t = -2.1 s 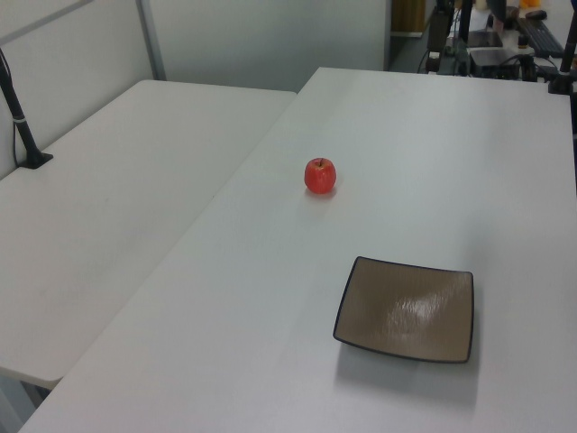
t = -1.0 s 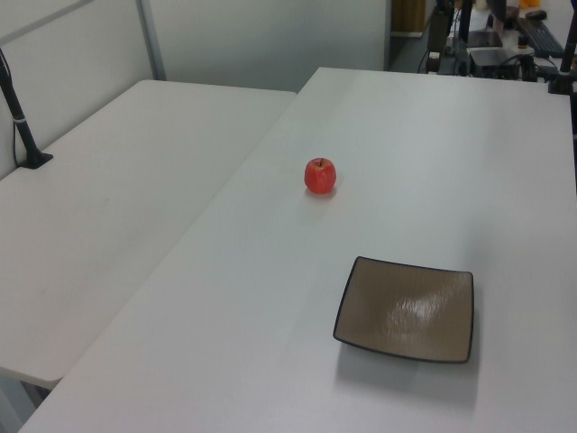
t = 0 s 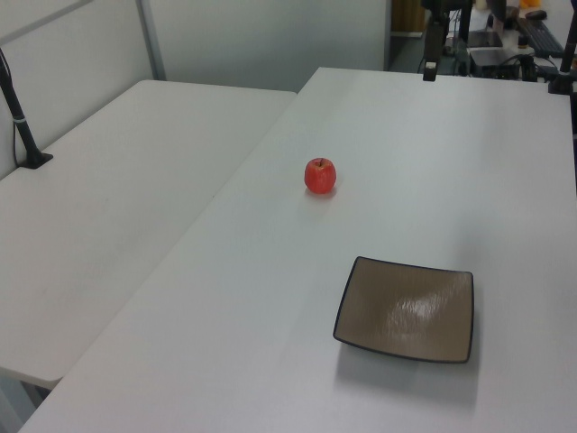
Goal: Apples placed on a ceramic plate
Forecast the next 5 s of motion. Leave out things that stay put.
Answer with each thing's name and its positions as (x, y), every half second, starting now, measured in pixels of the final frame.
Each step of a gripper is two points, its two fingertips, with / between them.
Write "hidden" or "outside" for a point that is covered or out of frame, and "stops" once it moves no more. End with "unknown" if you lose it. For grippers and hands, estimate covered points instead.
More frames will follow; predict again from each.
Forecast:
red apple: (320, 176) (320, 176) (320, 176) (320, 176) (320, 176) (320, 176) (320, 176) (320, 175) (321, 157) (325, 122) (383, 89)
gripper: (434, 64)/(429, 80) (409, 59)/(401, 74) (373, 65)/(362, 81) (351, 95)/(338, 112) (340, 122)/(328, 140) (333, 144)/(322, 164) (324, 157)/(315, 178) (324, 163)/(316, 185) (322, 166)/(316, 184) (321, 124)/(314, 142) (378, 80)/(371, 94)

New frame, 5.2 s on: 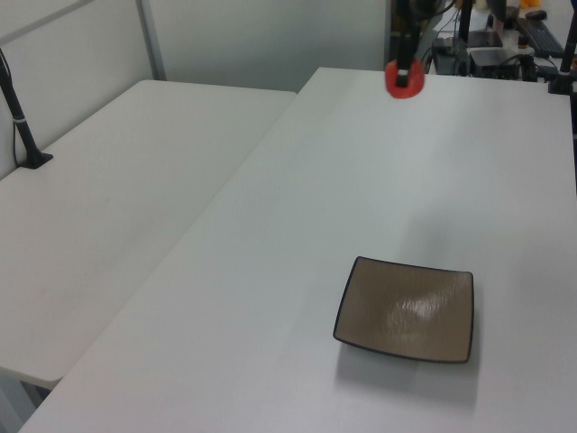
red apple: (405, 78) (440, 102) (443, 165) (434, 233) (397, 296) (392, 300) stops
gripper: (404, 74)/(399, 87) (440, 95)/(442, 109) (445, 139)/(455, 157) (430, 226)/(440, 249) (393, 285)/(395, 313) (389, 287)/(390, 316) (391, 284)/(390, 318) (391, 272)/(385, 308) (400, 186)/(385, 218) (442, 100)/(418, 122) (449, 70)/(430, 88)

